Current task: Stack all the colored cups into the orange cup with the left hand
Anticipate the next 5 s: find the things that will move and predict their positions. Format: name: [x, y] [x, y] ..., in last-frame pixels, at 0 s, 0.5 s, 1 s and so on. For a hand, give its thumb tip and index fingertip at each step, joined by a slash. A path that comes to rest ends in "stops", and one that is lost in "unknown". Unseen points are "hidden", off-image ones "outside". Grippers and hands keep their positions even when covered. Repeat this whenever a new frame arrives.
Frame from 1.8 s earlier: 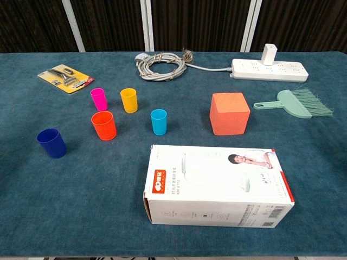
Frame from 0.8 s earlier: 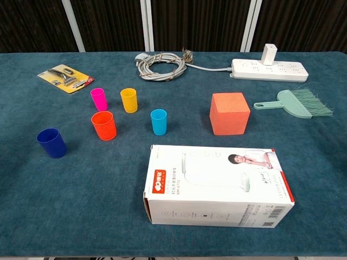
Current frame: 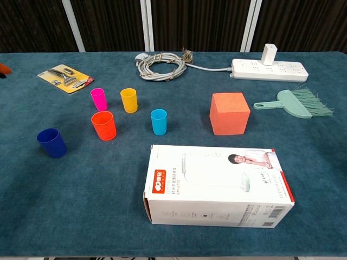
dark blue cup: [52, 143] [52, 143] [53, 143] [55, 142] [56, 142] [55, 138] [76, 99] [91, 89] [93, 96] [95, 102] [97, 106]
left robot hand with orange fingertips: [0, 113]/[11, 72] [30, 142]/[60, 106] [41, 141]/[63, 116] [44, 142]/[63, 124] [46, 142]/[62, 128] [46, 137]/[60, 125] [66, 98]/[79, 85] [82, 86]/[95, 73] [84, 94]/[96, 81] [88, 100]/[99, 88] [89, 104]/[101, 93]

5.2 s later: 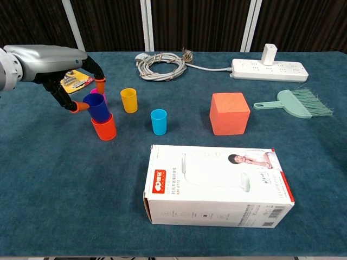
dark blue cup: [97, 108] [97, 112] [102, 123] stops
yellow cup: [129, 100] [129, 100] [129, 100] [129, 100] [129, 100] [129, 100] [129, 100] [129, 100] [129, 100] [131, 97] [131, 77]
left robot hand with orange fingertips: [89, 106]/[101, 94] [89, 109]/[102, 96] [90, 109]/[111, 85] [98, 89]/[119, 60] [103, 82]/[120, 53] [115, 97]/[132, 68] [123, 102]/[137, 77] [129, 105]/[139, 90] [129, 104]/[136, 94] [130, 100]/[137, 90] [129, 81]/[138, 69]

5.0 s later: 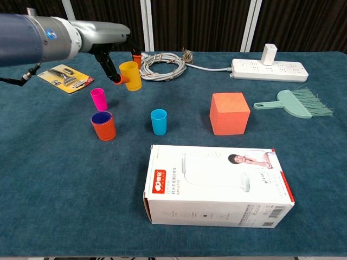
yellow cup: [131, 76] [89, 75] [87, 90] [95, 99] [98, 106] [99, 113] [102, 123] stops
left robot hand with orange fingertips: [129, 80]/[138, 68] [85, 79]/[97, 69] [84, 94]/[96, 83] [92, 103]/[104, 93] [95, 110]/[107, 100] [94, 117]/[110, 103] [103, 120]/[130, 92] [142, 109]/[160, 88] [152, 120]/[169, 101] [151, 123]/[165, 109] [153, 122]/[164, 110]

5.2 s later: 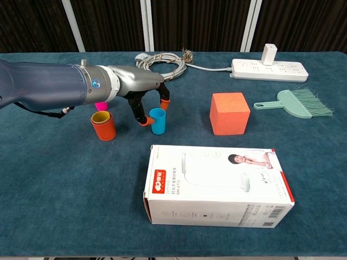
light blue cup: [158, 121] [154, 104] [109, 90] [96, 97] [94, 108] [98, 115] [103, 123] stops
left robot hand with orange fingertips: [154, 121]/[164, 111] [150, 104]/[160, 94] [102, 90]/[114, 79] [89, 97]/[102, 86] [88, 108]/[100, 97] [88, 111]/[104, 97] [78, 98]/[101, 70] [72, 87]/[92, 60] [78, 89]/[93, 71] [86, 94]/[97, 80] [92, 100]/[101, 88]

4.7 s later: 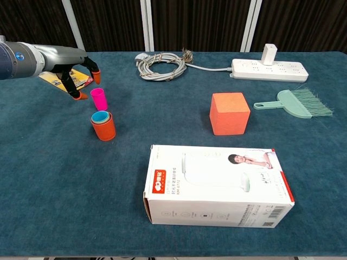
pink cup: [99, 100] [99, 100] [99, 100] [99, 100] [101, 92] [98, 93] [98, 100] [97, 106] [100, 118] [102, 122] [102, 122]
left robot hand with orange fingertips: [88, 97]/[99, 83] [94, 101]/[102, 91] [96, 100]/[102, 92] [97, 99]/[102, 92] [98, 92]/[105, 84] [94, 92]/[103, 84] [93, 99]/[103, 91] [92, 106]/[102, 97] [89, 109]/[110, 92] [67, 91]/[95, 53] outside

